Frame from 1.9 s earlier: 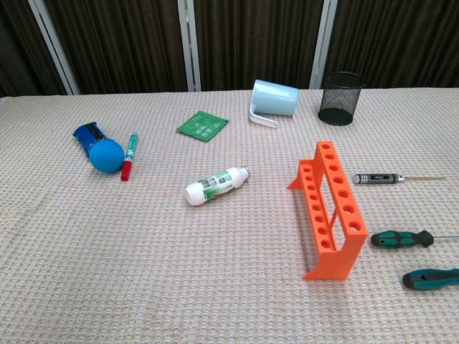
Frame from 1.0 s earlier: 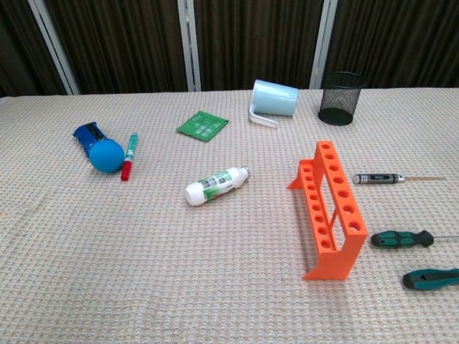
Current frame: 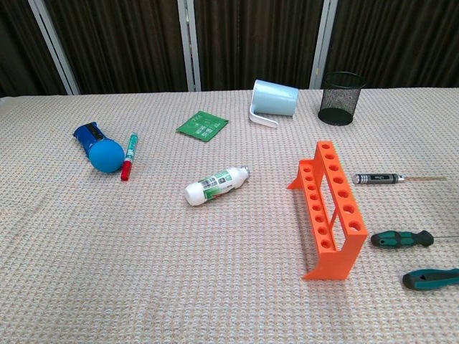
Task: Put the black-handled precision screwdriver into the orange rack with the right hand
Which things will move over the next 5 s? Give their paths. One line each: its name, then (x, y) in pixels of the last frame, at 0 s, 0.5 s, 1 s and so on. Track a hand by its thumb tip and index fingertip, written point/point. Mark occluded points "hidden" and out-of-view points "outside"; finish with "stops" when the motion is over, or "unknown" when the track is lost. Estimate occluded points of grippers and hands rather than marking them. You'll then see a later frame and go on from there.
black-handled precision screwdriver: (390, 178) (390, 178) (390, 178) (390, 178) (390, 178) (390, 178) (389, 178) (386, 173) (380, 157) (364, 135) (360, 109)
right robot hand: outside (444, 140)/(420, 116) (393, 154)/(371, 137) (392, 166)/(374, 153) (385, 177)/(369, 163) (380, 182)/(367, 169) (378, 184)/(367, 172) (375, 180)/(366, 168) (373, 161)/(365, 146) (364, 132)/(357, 115) (363, 101)/(356, 86)

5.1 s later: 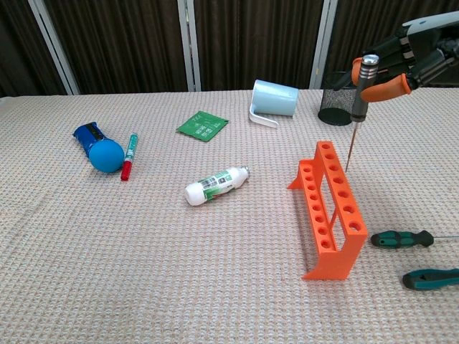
black-handled precision screwdriver: (360, 103) (353, 95) (345, 91) (341, 96) (343, 105) (344, 125) (342, 132) (341, 140) (342, 150) (338, 154) (337, 155)
right robot hand: (363, 95)/(356, 80) (357, 86)/(349, 70) (350, 80)/(340, 64) (344, 86)/(335, 71) (345, 96)/(337, 81) (348, 115)/(341, 100) (346, 121)/(339, 107) (344, 130)/(338, 116) (343, 140)/(337, 125) (340, 144)/(333, 129) (339, 148)/(333, 133)

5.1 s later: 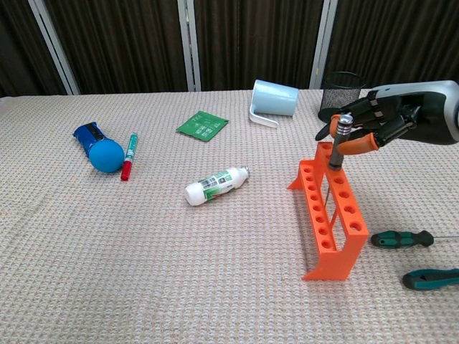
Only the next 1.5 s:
right robot hand: (339, 148)/(334, 134) (344, 151)/(329, 124) (372, 141)/(343, 90) (404, 123)/(374, 64)

